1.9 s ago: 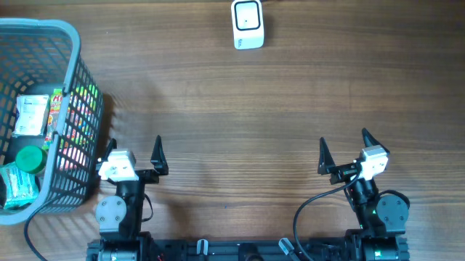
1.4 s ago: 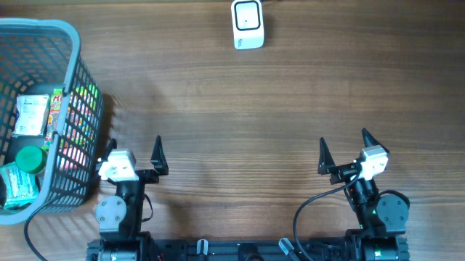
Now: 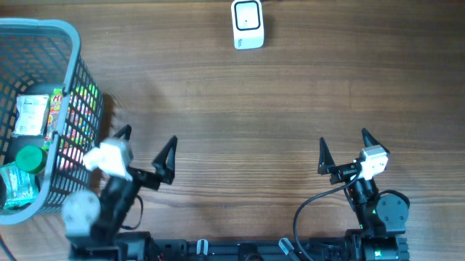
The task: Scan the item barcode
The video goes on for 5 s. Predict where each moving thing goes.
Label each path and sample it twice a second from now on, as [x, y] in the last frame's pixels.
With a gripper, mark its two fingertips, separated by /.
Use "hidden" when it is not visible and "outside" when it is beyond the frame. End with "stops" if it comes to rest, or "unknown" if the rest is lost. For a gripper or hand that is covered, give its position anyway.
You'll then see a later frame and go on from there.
jar with green lid: [32, 159] hidden hidden hidden [32, 159] hidden hidden hidden [238, 108] [254, 124] [246, 120]
robot's left gripper: [132, 126]/[173, 137] [123, 97]/[164, 93] outside/[5, 72] [8, 166]/[11, 123] [32, 179]/[35, 142] [42, 181]/[45, 151] [29, 173]/[32, 151] [83, 76]/[94, 51] [231, 115]/[253, 109] [241, 117]/[271, 130] [203, 63]/[246, 72]

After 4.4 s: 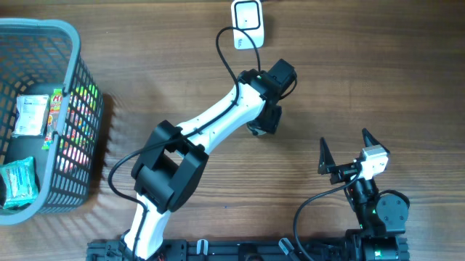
jar with green lid: [256, 125] [246, 120] stops
Haribo candy bag: [70, 119] [70, 119] [70, 119] [70, 119] [71, 119] [34, 102] [111, 63] [168, 93] [213, 142] [221, 152] [221, 152]
robot's left gripper: [250, 119]/[270, 126] [228, 92]/[263, 109] outside/[10, 69] [38, 131]/[50, 96] [72, 130]/[83, 111] [49, 122]/[49, 122] [93, 57]/[93, 57] [212, 137]/[213, 137] [154, 112]/[189, 85] outside [44, 162]/[46, 130]

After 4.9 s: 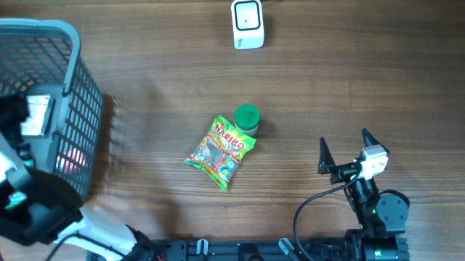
small red packet: [71, 159] [71, 159] [62, 148] [70, 74] [295, 115] [293, 135] stops
robot's left gripper: [30, 155]/[30, 119] [71, 177]/[72, 149] [59, 154]/[59, 154] [72, 65]/[72, 64] [299, 104]/[299, 104] [289, 131]/[305, 135] [214, 40]/[261, 36] outside [29, 133]/[21, 96] [46, 142]/[42, 109] [39, 126]/[39, 126]

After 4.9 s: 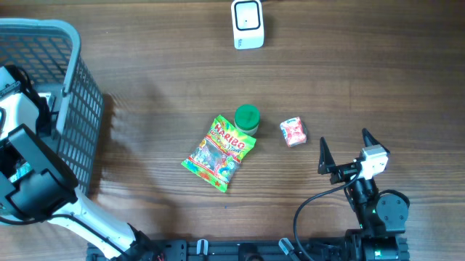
white pouch: [35, 113] [20, 83] [133, 100] [228, 132] [268, 164] stops
teal packet: [19, 183] [19, 183] [19, 183] [19, 183] [19, 183] [19, 183] [19, 184] [18, 186] hidden [33, 159] [105, 91]
robot's left gripper: [39, 129]/[39, 124] [8, 108]/[8, 108] [78, 115]/[78, 115] [228, 137]/[228, 137] [229, 155]/[264, 147] [25, 138]/[34, 88] [23, 181]/outside [24, 191]/outside [33, 193]/outside [35, 164]/[35, 164] [39, 23]/[38, 23]

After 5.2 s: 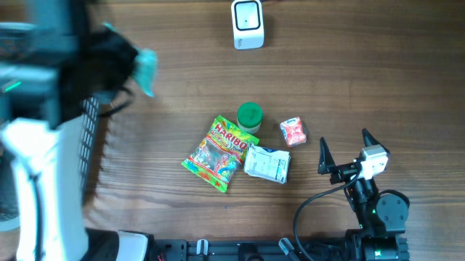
teal packet: [134, 64] [193, 131] [192, 129] stops
robot's left gripper: [134, 60]/[134, 60] [188, 129]/[190, 127] outside outside outside/[21, 94] outside outside [90, 155]/[130, 151] [132, 170]/[165, 161] [131, 175]/[164, 165] [133, 148]/[170, 147]
robot's right gripper: [322, 138]/[361, 129] [322, 138]/[361, 129] [322, 138]/[361, 129] [326, 135]/[357, 132] [304, 146]/[312, 151] [291, 158]/[298, 170] [305, 145]/[322, 160] [312, 107]/[339, 126] [251, 88]/[285, 99] [234, 104]/[268, 111] [235, 109]/[268, 116]

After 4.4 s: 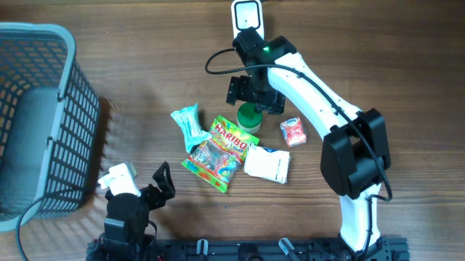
jar with green lid: [249, 117] [252, 114] [255, 111] [256, 109] [256, 109] [258, 109] [259, 109] [260, 107] [260, 104] [256, 100] [254, 99]
robot's left gripper: [132, 175]/[165, 165] [129, 147]/[167, 144] [136, 151]/[172, 150] stops
robot's right gripper: [235, 103]/[268, 111] [234, 104]/[267, 110] [243, 115]/[264, 114] [243, 99]/[275, 87] [248, 115]/[275, 98] [252, 115]/[274, 114] [256, 119]/[283, 100] [264, 116]/[268, 85] [262, 116]/[267, 98] [239, 97]/[269, 107] [237, 88]/[269, 71]

